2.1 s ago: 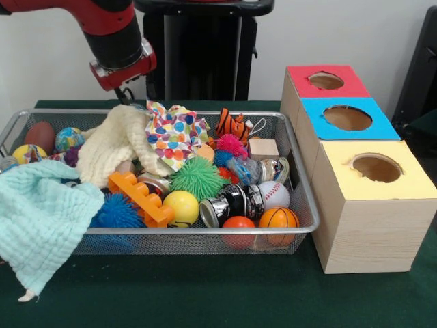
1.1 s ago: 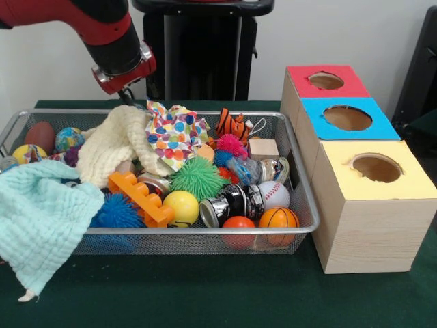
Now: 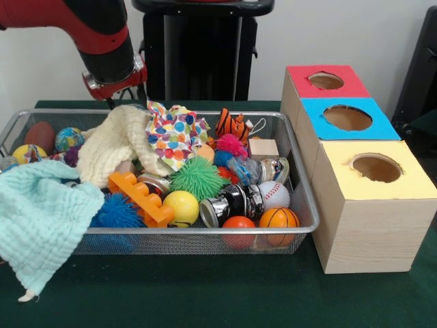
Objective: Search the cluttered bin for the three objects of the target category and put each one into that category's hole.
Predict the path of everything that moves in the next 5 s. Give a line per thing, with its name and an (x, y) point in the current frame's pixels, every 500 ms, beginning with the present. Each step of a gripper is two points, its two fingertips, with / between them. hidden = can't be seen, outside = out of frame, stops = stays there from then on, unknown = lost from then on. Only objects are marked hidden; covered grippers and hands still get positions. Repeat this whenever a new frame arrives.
gripper: (138, 106)/(119, 116) (130, 122)/(110, 131) (121, 124)/(101, 132) (105, 111)/(82, 117) (98, 123)/(75, 128) (100, 121)/(79, 126) (97, 105)/(74, 110) (108, 78)/(83, 82) (129, 51)/(104, 54) (154, 52)/(131, 56) (170, 71)/(149, 75)

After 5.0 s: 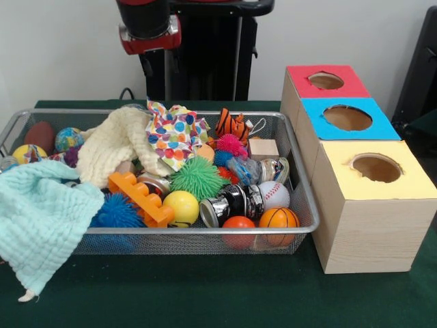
gripper: (170, 71)/(149, 74) (180, 80)/(161, 84) (182, 86)/(163, 90) (174, 95)/(155, 99) (161, 100)/(142, 104) (149, 101)/(129, 104) (142, 104)/(121, 107) (144, 108)/(124, 111) (147, 106)/(128, 109) (148, 99)/(130, 103) (146, 102)/(127, 106)

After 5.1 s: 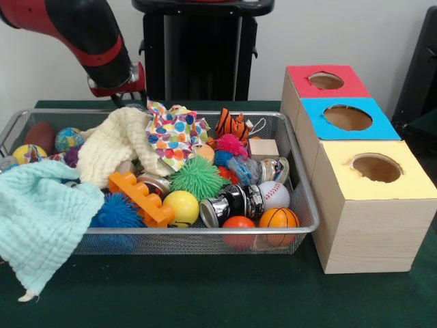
gripper: (142, 105)/(124, 109) (135, 110)/(116, 113) (135, 110)/(116, 114) (139, 112)/(120, 116) (146, 117)/(128, 121) (144, 117)/(129, 120) (137, 119)/(137, 119) (137, 119)/(137, 119) (137, 115)/(137, 115) (131, 109)/(131, 109) (121, 104)/(121, 104)

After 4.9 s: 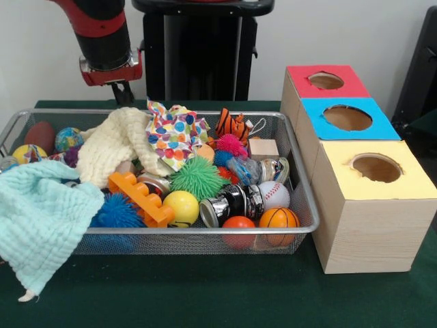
gripper: (123, 105)/(123, 105) (116, 101)/(116, 101) (113, 95)/(113, 95) (121, 76)/(121, 76) (120, 68)/(120, 68) (124, 70)/(124, 70) (128, 74)/(128, 74) (133, 87)/(133, 87) (151, 112)/(151, 112) (151, 117)/(151, 117) (155, 118)/(135, 124)

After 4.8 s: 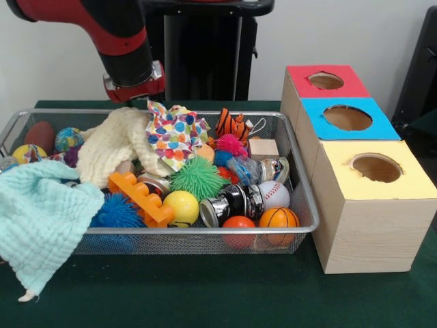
gripper: (153, 117)/(145, 119) (155, 118)/(135, 124) (157, 106)/(136, 112) (153, 81)/(131, 87) (149, 93)/(128, 99) (148, 110)/(129, 115) (157, 104)/(138, 109) (169, 101)/(152, 107) (183, 107)/(166, 113) (183, 108)/(166, 114) (181, 112)/(164, 118)

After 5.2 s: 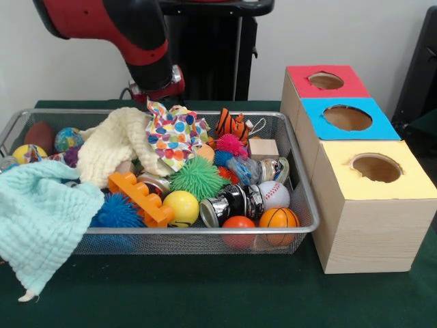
gripper: (176, 113)/(158, 119) (161, 110)/(142, 116) (157, 109)/(138, 115) (157, 116)/(138, 122) (157, 123)/(139, 129) (157, 123)/(138, 130) (143, 126)/(143, 126) (143, 126)/(143, 126) (143, 126)/(143, 126) (143, 124)/(143, 124) (143, 117)/(143, 117)

